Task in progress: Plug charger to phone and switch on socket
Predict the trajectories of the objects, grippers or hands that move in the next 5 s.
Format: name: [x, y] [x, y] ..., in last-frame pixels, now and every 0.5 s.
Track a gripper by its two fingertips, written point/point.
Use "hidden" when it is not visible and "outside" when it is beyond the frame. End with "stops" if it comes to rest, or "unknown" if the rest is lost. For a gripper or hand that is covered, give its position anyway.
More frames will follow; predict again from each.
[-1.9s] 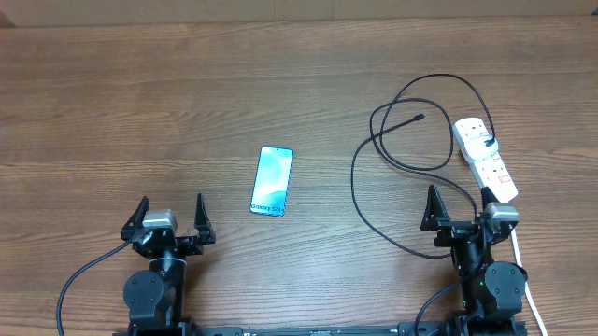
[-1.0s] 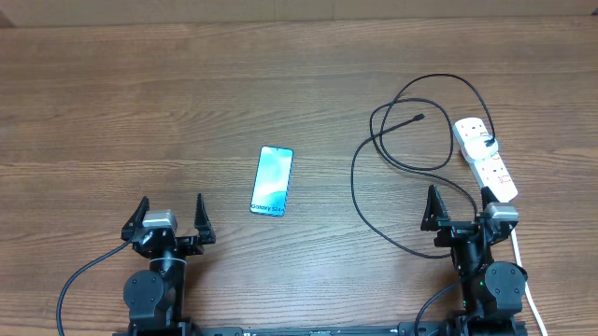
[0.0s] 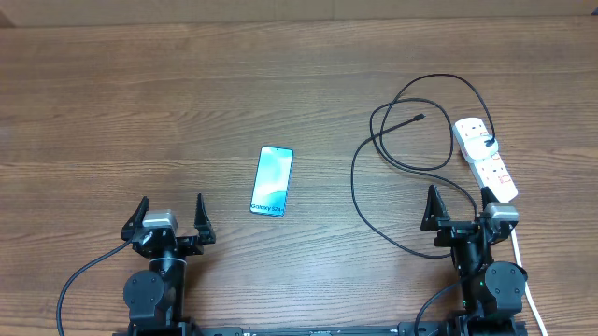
robot's left gripper: [148, 199]/[198, 196] [148, 199]/[198, 196] [148, 199]/[198, 196] [148, 199]/[198, 196] [144, 197]/[196, 193] [142, 191]/[197, 190] [137, 144]/[196, 148] [199, 138]/[251, 139] [235, 156]/[281, 161] [250, 183]/[291, 190] [251, 174]/[291, 181]

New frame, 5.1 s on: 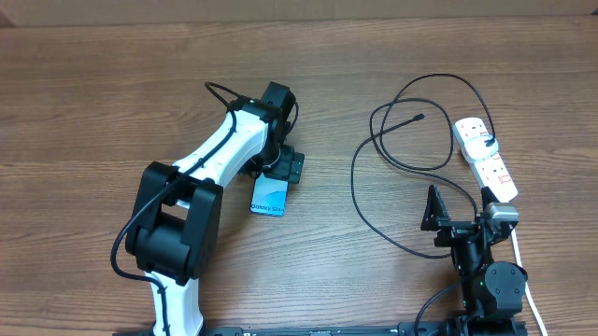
blue-screen Galaxy phone: [272, 181] [271, 182] [268, 182] [271, 184] [269, 184] [269, 186] [269, 186] [269, 186] [269, 186] [274, 187] [282, 188]
robot's left gripper: [251, 172]/[292, 179] [248, 179]/[288, 183] [253, 183]/[283, 183] [249, 184]/[290, 184] [252, 185]/[287, 185] [249, 189]/[290, 192] [251, 189]/[287, 192] [250, 189]/[286, 193] [249, 188]/[288, 191] [252, 186]/[284, 189] [254, 187]/[285, 188]

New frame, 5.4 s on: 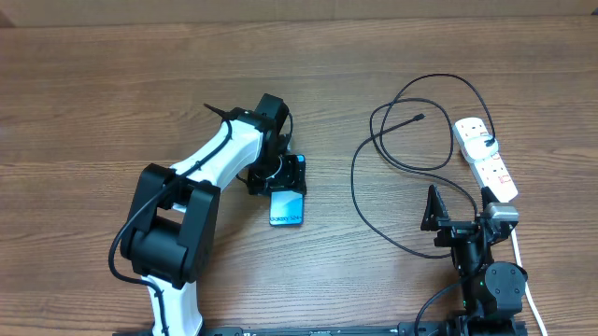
blue-screen Galaxy phone: [288, 189] [319, 188] [324, 172] [322, 155] [318, 151] stops
robot's left gripper: [274, 194]/[303, 192] [309, 196]/[334, 186] [327, 179]/[339, 158] [316, 166]/[323, 138] [314, 163]/[320, 135] stops
robot's right gripper: [434, 187]/[483, 188] [434, 187]/[483, 188] [434, 187]/[483, 188] [434, 187]/[483, 188] [434, 187]/[483, 188] [434, 187]/[483, 188] [420, 192]/[465, 186] [390, 215]/[416, 196] [402, 203]/[435, 195] [404, 149]/[437, 144] [324, 147]/[364, 137]

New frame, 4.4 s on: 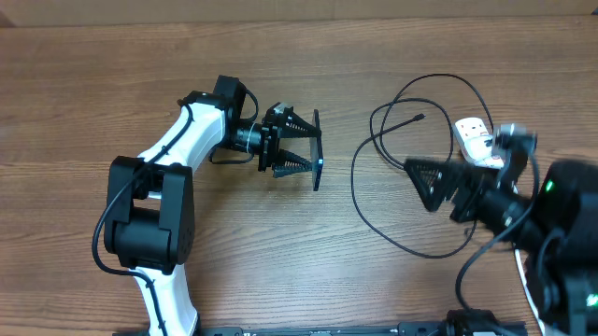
robot's right gripper: [408, 159]/[443, 158] [344, 134]/[379, 125] [303, 162]/[353, 152] [297, 173]/[343, 169] [300, 170]/[353, 168] [302, 166]/[354, 166] [290, 171]/[333, 167] [292, 170]/[324, 166] [298, 168]/[320, 165] [306, 164]/[317, 162] [313, 161]/[316, 161]

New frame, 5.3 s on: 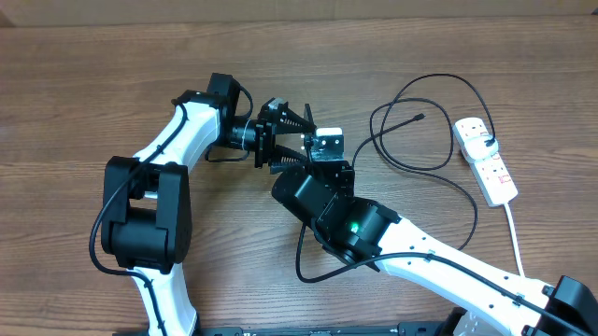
blue-screen Galaxy phone: [312, 144] [332, 137] [388, 117] [392, 118] [326, 123] [307, 122] [287, 129] [274, 137] [271, 140] [268, 143] [264, 148]
robot's left gripper: [311, 158]/[315, 129] [312, 163]/[319, 126] [297, 150]/[303, 118] [207, 147]/[232, 130] [123, 228]/[162, 189] [214, 165]/[228, 134] [269, 152]/[275, 125] [273, 149]/[277, 129] [269, 149]/[269, 133] [266, 148]/[266, 138] [265, 144]/[265, 141]
robot's right gripper: [314, 160]/[315, 160] [313, 162]/[313, 162] [392, 139]/[392, 139] [385, 125]/[385, 125] [336, 131]/[336, 131] [321, 138]/[321, 138] [300, 137]/[300, 137] [282, 142]/[282, 142] [280, 147]/[280, 147] [276, 150]/[276, 150] [276, 151]/[277, 152]

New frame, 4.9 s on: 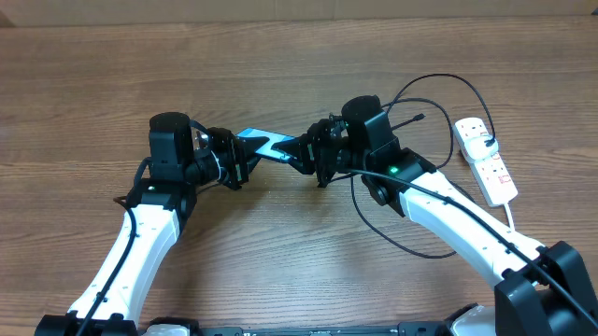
blue-screen Galaxy phone: [266, 145] [254, 161] [249, 174] [256, 177] [258, 177] [257, 173] [243, 146] [242, 137] [240, 128] [239, 122] [239, 122]
black charger cable: [420, 159] [420, 159] [420, 159] [420, 159] [420, 160] [421, 161] [420, 164] [416, 172] [412, 180] [409, 185] [409, 186]
robot's left gripper: [265, 145]/[265, 141] [244, 161]/[244, 159] [241, 172]/[242, 171] [255, 174]/[255, 173] [258, 174]/[258, 173] [259, 172]/[259, 171] [237, 132]/[237, 132] [247, 117]/[247, 117] [253, 119]/[252, 119] [242, 117]/[242, 116] [241, 117]/[241, 116]
robot's right gripper: [277, 151]/[277, 151] [277, 144]/[293, 165] [380, 136]/[399, 155] [403, 113]/[420, 128] [399, 122]/[408, 131] [403, 127]/[403, 127] [394, 130]/[394, 130] [331, 198]/[331, 198] [296, 180]/[296, 180] [307, 202]/[325, 194] [304, 210]/[327, 201]

